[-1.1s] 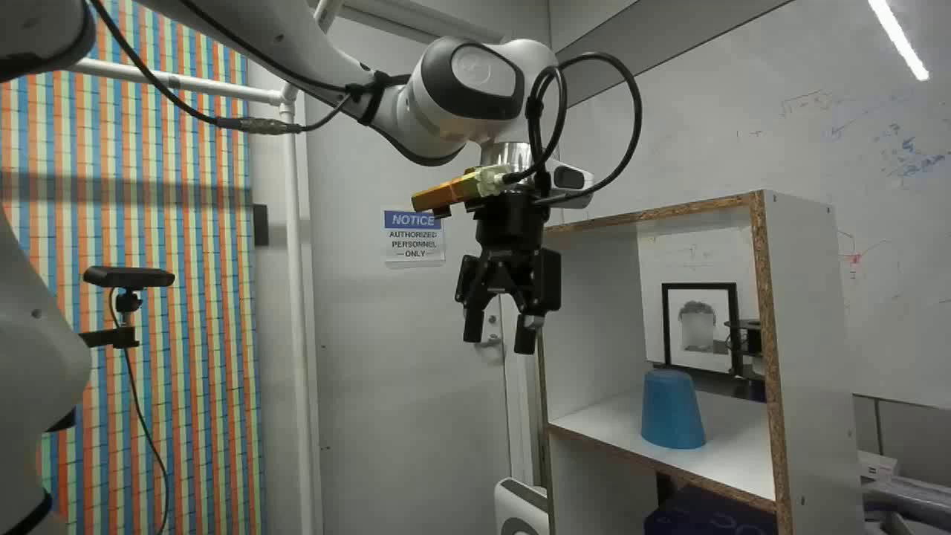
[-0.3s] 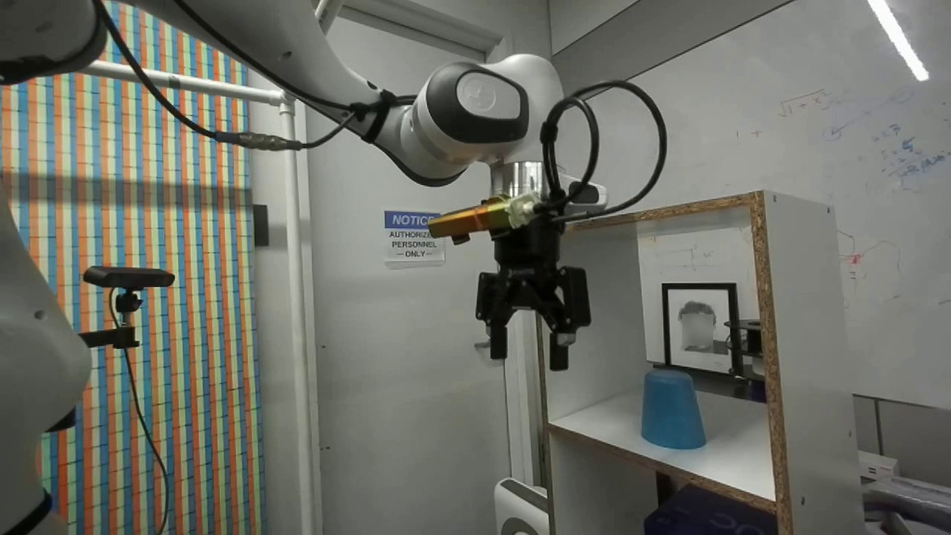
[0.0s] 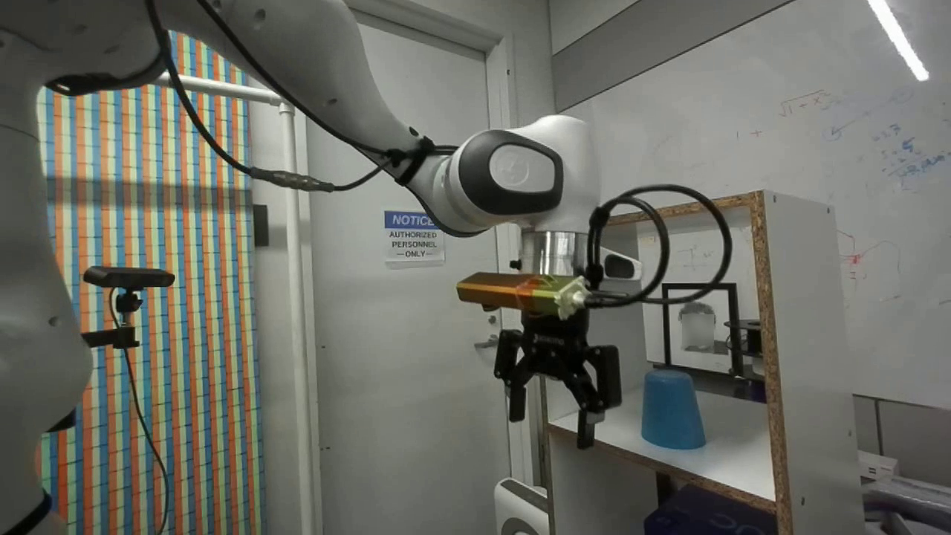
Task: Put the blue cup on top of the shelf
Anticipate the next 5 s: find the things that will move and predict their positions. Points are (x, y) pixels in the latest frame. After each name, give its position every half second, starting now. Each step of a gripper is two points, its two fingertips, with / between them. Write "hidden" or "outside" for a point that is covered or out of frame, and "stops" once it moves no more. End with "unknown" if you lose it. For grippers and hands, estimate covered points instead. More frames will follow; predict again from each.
blue cup: (672, 410) (672, 410) (667, 408) (661, 404) (655, 400) (639, 393) (629, 395) (598, 419) (561, 378) (587, 248) (631, 166)
gripper: (586, 446)/(520, 423) (673, 472)/(593, 449) (702, 445)/(627, 428) (716, 441)/(642, 425) (690, 431)/(625, 417) (660, 419)/(612, 413) (654, 423)/(606, 415) (621, 450)/(572, 432) (580, 430)/(531, 411) (610, 259)/(560, 267) (672, 179)/(617, 191)

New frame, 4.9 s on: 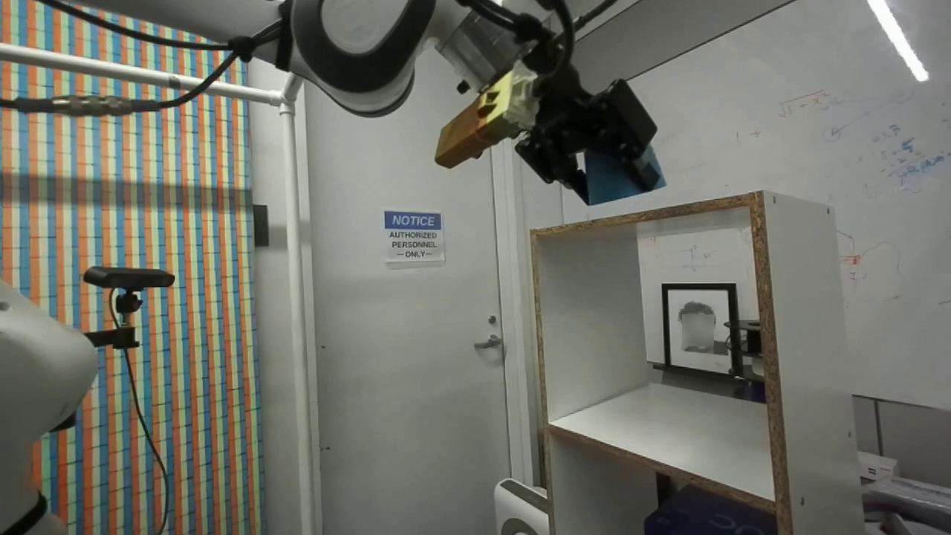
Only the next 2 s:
blue cup: (621, 165) (659, 170) (698, 175) (710, 174) (710, 174)
gripper: (654, 185)/(600, 200) (709, 168)/(654, 177) (737, 193)/(674, 195) (730, 194)/(662, 195) (633, 227)/(573, 219)

